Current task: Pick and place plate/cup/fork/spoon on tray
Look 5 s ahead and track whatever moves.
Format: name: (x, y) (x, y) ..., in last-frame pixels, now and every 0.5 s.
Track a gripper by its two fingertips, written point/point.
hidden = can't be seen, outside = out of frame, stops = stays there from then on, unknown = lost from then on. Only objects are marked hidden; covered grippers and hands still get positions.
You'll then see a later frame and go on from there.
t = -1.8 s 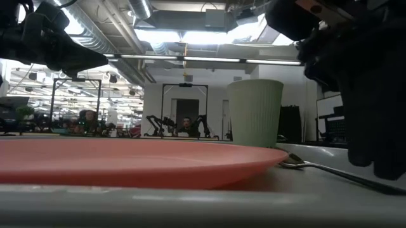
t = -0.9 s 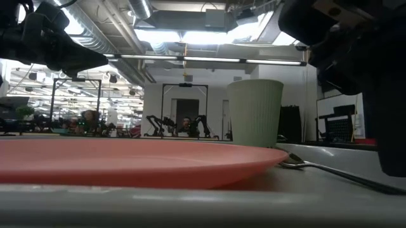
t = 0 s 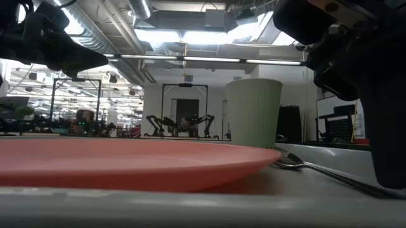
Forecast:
pink plate: (124, 163) (117, 162) (122, 160) (127, 157) stops
metal spoon: (331, 174) (323, 172) (320, 170) (318, 168) stops
robot's right gripper: (383, 182)/outside (367, 177)/(396, 193) (370, 182)/(398, 196) (358, 110)/(379, 119) (235, 25)/(244, 33) (216, 61)/(222, 63) (202, 87)/(207, 88) (217, 92)/(221, 94) (275, 80)/(277, 85) (309, 66)/(305, 70) (334, 45)/(326, 50)

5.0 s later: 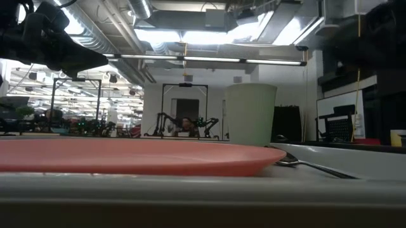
metal spoon: (317, 167) (317, 167) (317, 167) (317, 167) (317, 167) (317, 167) (317, 167) (315, 166) (310, 164) (306, 163) (304, 163)
robot's left gripper: (108, 61)/(106, 58) (108, 61)/(106, 58) (108, 61)/(106, 58) (108, 56)/(107, 53) outside outside (6, 96)/outside outside (9, 161)/(2, 162) (14, 154)/(7, 155) (107, 97)/(104, 97)

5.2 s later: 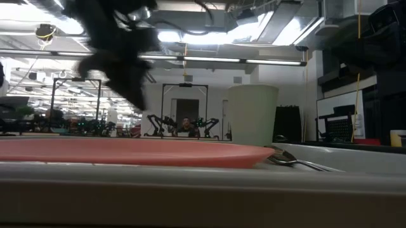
robot's left gripper: (144, 109)/(142, 109) (185, 112)/(184, 113) (193, 121)/(191, 123) (194, 133)/(188, 136) (197, 136)/(191, 140) (195, 148)/(188, 152) (185, 152)/(179, 155) (180, 153)/(176, 155) (165, 134)/(162, 136) (176, 112)/(176, 114) (205, 90)/(208, 88)

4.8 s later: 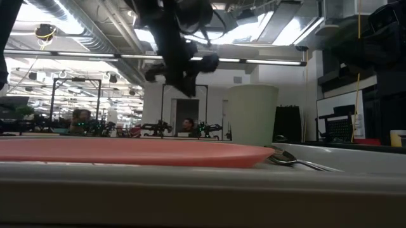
robot's left gripper: (191, 96)/(194, 96) (212, 83)/(215, 81) (214, 82)/(217, 80) (199, 106)/(201, 104) (146, 110)/(148, 110) (162, 113)/(164, 112) (174, 110)/(176, 109) (175, 110)/(177, 109) (175, 110)/(178, 109) (159, 117)/(164, 117) (150, 128)/(157, 127)

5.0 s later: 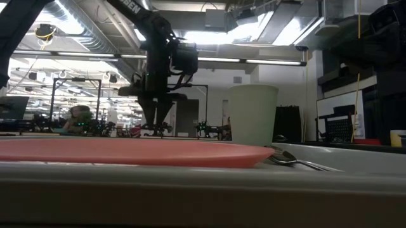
fork with peach handle: hidden hidden hidden hidden hidden hidden (110, 101) (51, 76) (14, 96) (13, 123) (17, 132)
robot's left gripper: (150, 128)/(157, 127) (147, 139)/(154, 138) (143, 139)/(150, 139) (145, 148)/(151, 148) (148, 151)/(151, 151) (144, 146)/(148, 146) (112, 98)/(116, 99) (56, 76)/(61, 78) (5, 93)/(13, 94) outside outside

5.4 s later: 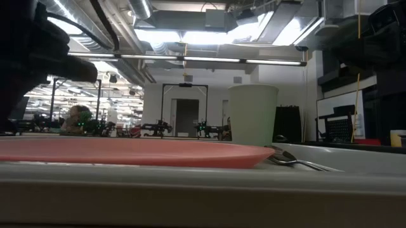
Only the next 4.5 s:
robot's left gripper: outside (117, 65)/(127, 63) (177, 33)/(184, 30) outside outside outside outside (105, 26)/(101, 23) (93, 43)/(87, 42) (104, 53)/(100, 51)

